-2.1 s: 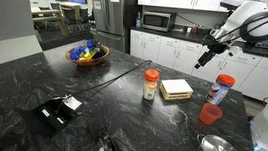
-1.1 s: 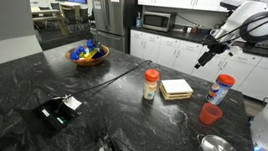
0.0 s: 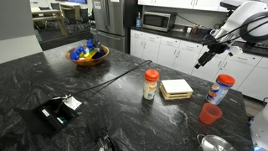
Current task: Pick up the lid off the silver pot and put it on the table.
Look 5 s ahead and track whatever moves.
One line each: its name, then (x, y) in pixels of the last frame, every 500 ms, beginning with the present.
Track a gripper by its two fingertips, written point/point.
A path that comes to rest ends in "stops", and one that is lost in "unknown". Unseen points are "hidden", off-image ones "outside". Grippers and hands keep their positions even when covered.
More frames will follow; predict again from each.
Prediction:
gripper: (202, 66)/(197, 68) (202, 66)/(197, 68) (201, 68)/(197, 71) (199, 68)/(199, 73) (199, 68)/(199, 72) (199, 68)/(199, 72) (199, 68)/(199, 72) (198, 68)/(198, 74) (194, 74)/(199, 83) (194, 74)/(199, 84) (194, 79)/(202, 91)

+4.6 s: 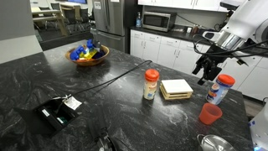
gripper: (194, 74)/(199, 84) (194, 82)/(204, 96) (197, 94)/(211, 112) (197, 94)/(211, 112) (198, 96)/(213, 114) (202, 107)/(221, 127) (202, 107)/(222, 128) (207, 118)/(231, 141) (208, 126)/(232, 149) (214, 137)/outside (215, 139)/outside

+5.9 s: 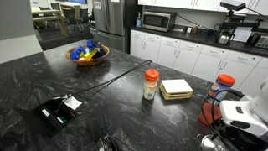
silver pot lid: (219, 147) (219, 147) (219, 148) (219, 149) (219, 149) (219, 149) (219, 144) (212, 141) (186, 136) (168, 132) (166, 134)
gripper: (213, 140)/outside (213, 141)/outside (213, 143)/outside (214, 149)/outside outside outside (219, 149)/(220, 149) (212, 146)/(213, 147) (184, 136)/(184, 137) (166, 130)/(166, 131) (163, 133)/(164, 134)

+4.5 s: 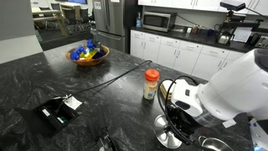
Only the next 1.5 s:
gripper: (166, 130)/(167, 131) (163, 133)/(164, 133) (162, 130)/(165, 136) (161, 126)/(167, 139)

